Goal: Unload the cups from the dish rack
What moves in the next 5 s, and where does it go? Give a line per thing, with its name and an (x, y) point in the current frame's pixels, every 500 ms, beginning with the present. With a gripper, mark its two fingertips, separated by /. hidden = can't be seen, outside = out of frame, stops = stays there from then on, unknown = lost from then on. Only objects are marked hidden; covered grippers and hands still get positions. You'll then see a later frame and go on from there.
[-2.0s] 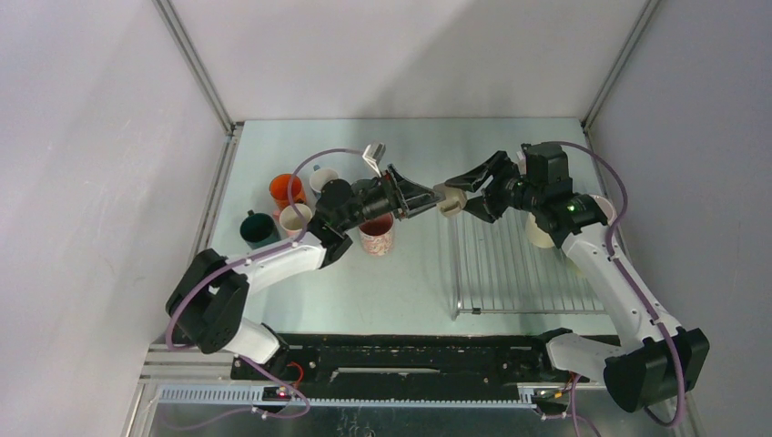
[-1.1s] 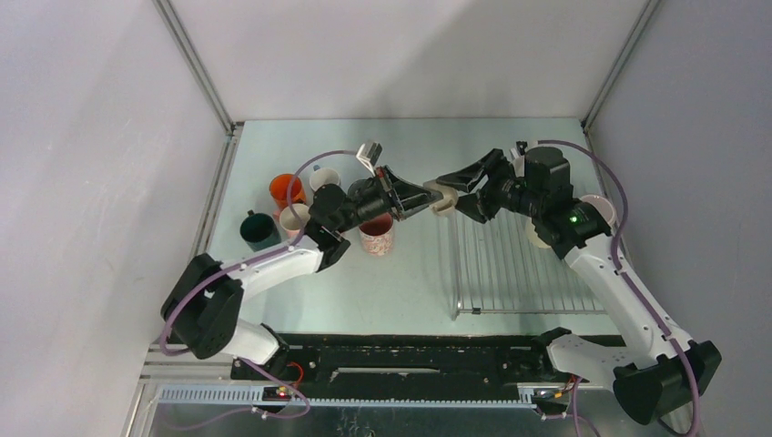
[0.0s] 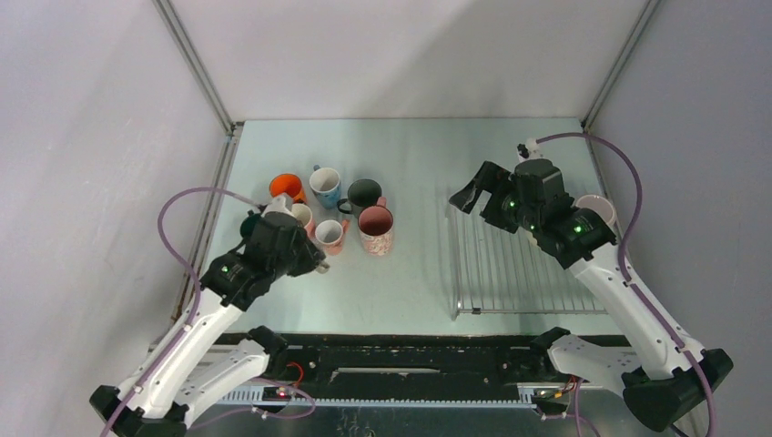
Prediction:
small beige cup: (309, 258) (293, 262) (301, 263) stops
robot's left gripper: (322, 254)/(322, 254) (305, 259)/(305, 259) (313, 261)/(313, 261) (314, 260)/(316, 259) (310, 258)/(318, 255) (304, 253)/(321, 247) (312, 233)/(341, 229) (349, 234)/(379, 238) (354, 233)/(385, 239) (358, 233)/(389, 239) (361, 236)/(392, 242)
robot's right gripper: (453, 199)/(482, 212) (463, 203)/(495, 213) (463, 207)/(496, 215) (463, 209)/(495, 217) (463, 209)/(496, 217) (476, 211)/(509, 223) (523, 208)/(554, 231) (590, 220)/(610, 255) (632, 240)/(633, 272) (624, 245)/(621, 270) (618, 241)/(617, 262)

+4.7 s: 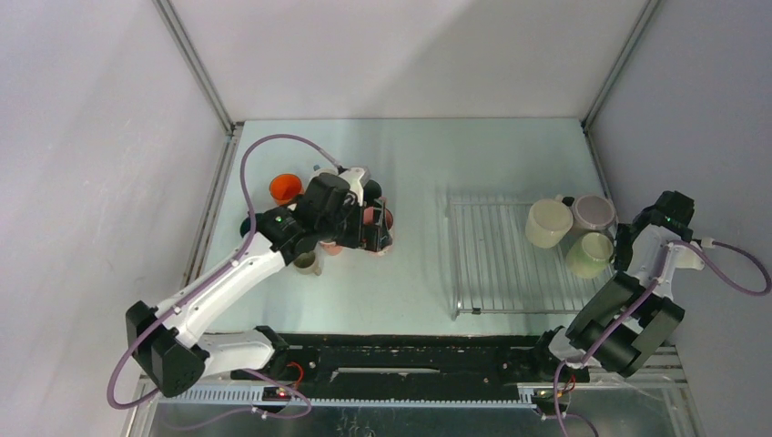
light green mug: (589, 256) (589, 256) (589, 256) (588, 259) (586, 263) (572, 254) (547, 227) (495, 207) (460, 185) (441, 169) (429, 166)
robot's left gripper: (359, 234)/(391, 241) (361, 236)/(393, 242) (361, 236)/(393, 242) (362, 234)/(393, 241) (364, 231)/(395, 238) (366, 231)/(397, 238) (371, 232)/(400, 238) (385, 204)/(406, 207) (405, 186)/(417, 188) (406, 166)/(408, 172) (409, 166)/(399, 172)
robot's right gripper: (619, 242)/(617, 265) (617, 241)/(616, 262) (613, 250)/(613, 260) (610, 254)/(610, 258) (610, 252)/(610, 257) (597, 236)/(598, 240) (559, 196)/(561, 200) (488, 172)/(490, 174) (447, 150)/(448, 151) (432, 132)/(432, 134) (421, 127)/(420, 129)

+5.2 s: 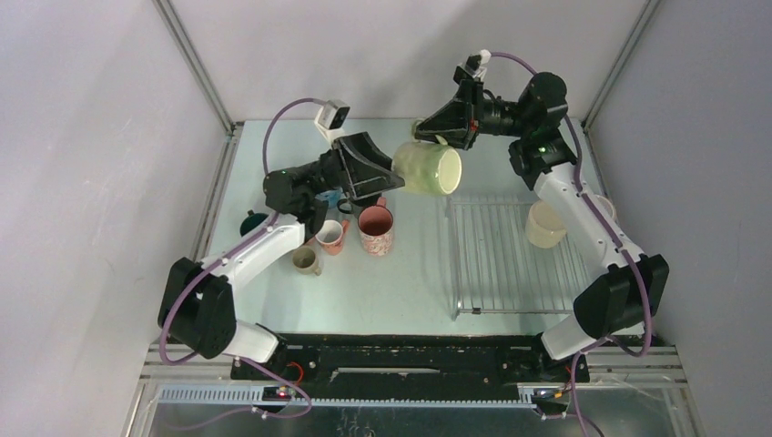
light green mug: (427, 167) (422, 171) (420, 175) (393, 196) (365, 222) (344, 248) (342, 263) (344, 268) stops
robot's left gripper: (414, 175)/(405, 180) (414, 182)/(413, 183) (418, 186)/(417, 186) (408, 191)/(408, 191) (373, 230)/(373, 230) (356, 261)/(356, 261) (356, 272)/(356, 272) (359, 278)/(359, 278) (356, 277)/(364, 281) (342, 265)/(371, 279) (353, 246)/(383, 262)
robot's right gripper: (418, 128)/(417, 130) (412, 131)/(411, 134) (412, 123)/(407, 136) (418, 129)/(423, 147) (451, 168)/(478, 175) (464, 192)/(496, 196) (472, 200)/(506, 204) (474, 206)/(508, 210) (475, 213)/(509, 216) (485, 216)/(521, 222) (531, 202)/(565, 222)

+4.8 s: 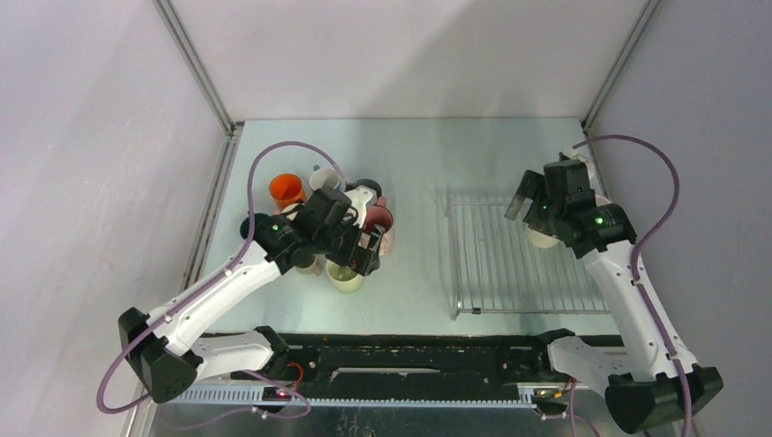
cream mug: (549, 223) (549, 223) (549, 223) (547, 223) (545, 223) (542, 222) (534, 217) (520, 213) (507, 211) stops
robot's left gripper: (348, 250)/(378, 265) (364, 241)/(391, 258) (369, 236)/(395, 253) stops
robot's right gripper: (512, 211)/(548, 225) (546, 197)/(576, 218) (558, 194)/(585, 218) (553, 193)/(577, 220) (542, 198)/(566, 222) (539, 198)/(563, 222) (548, 202)/(561, 220) (539, 203)/(547, 216) (518, 207)/(526, 217) (526, 207)/(538, 227) (536, 185)/(544, 203)

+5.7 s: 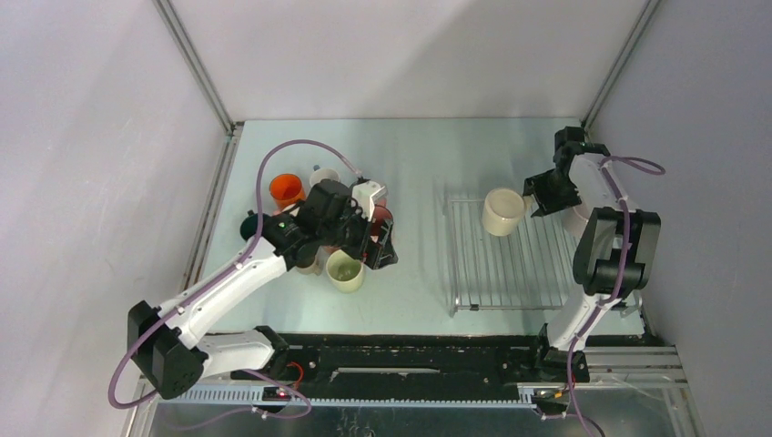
cream mug: (503, 211) (503, 211) (503, 212) (503, 214) (505, 209) (499, 197) (464, 175) (438, 178) (429, 177) (425, 177) (422, 182)
robot's left gripper: (372, 242)/(396, 258) (372, 243)/(397, 259) (372, 243)/(397, 259) (376, 245)/(401, 259) (381, 240)/(407, 249) (380, 222)/(405, 225) (382, 189)/(403, 190) (393, 172)/(406, 176) (400, 169)/(409, 172) (423, 183)/(425, 186) (429, 189)/(429, 190)
robot's right gripper: (525, 198)/(534, 216) (522, 200)/(530, 216) (520, 204)/(524, 213) (520, 207)/(521, 212) (524, 199)/(526, 204) (519, 185)/(522, 190) (476, 149)/(478, 154) (445, 152)/(447, 157) (434, 153)/(436, 157) (426, 147)/(427, 150) (423, 148)/(423, 151)

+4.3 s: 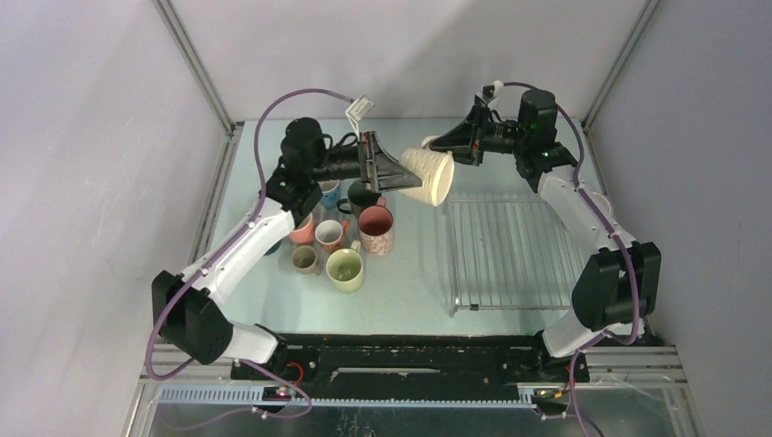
cream mug: (426, 175) (422, 180) (420, 188) (408, 198) (397, 245) (395, 274) stops
robot's left gripper: (418, 178)/(422, 182) (427, 187)/(427, 188) (432, 189)/(432, 189) (420, 203)/(421, 203) (409, 254)/(409, 254) (405, 291)/(405, 291) (404, 289)/(404, 289) (405, 287)/(406, 287) (403, 286)/(406, 290) (395, 273)/(413, 294) (389, 251)/(412, 277)
robot's right gripper: (430, 146)/(430, 150) (424, 147)/(424, 150) (420, 148)/(420, 151) (423, 150)/(434, 166) (469, 158)/(496, 172) (498, 168)/(528, 185) (501, 173)/(532, 189) (502, 175)/(533, 192) (504, 184)/(536, 200) (512, 187)/(544, 205) (555, 187)/(585, 212)

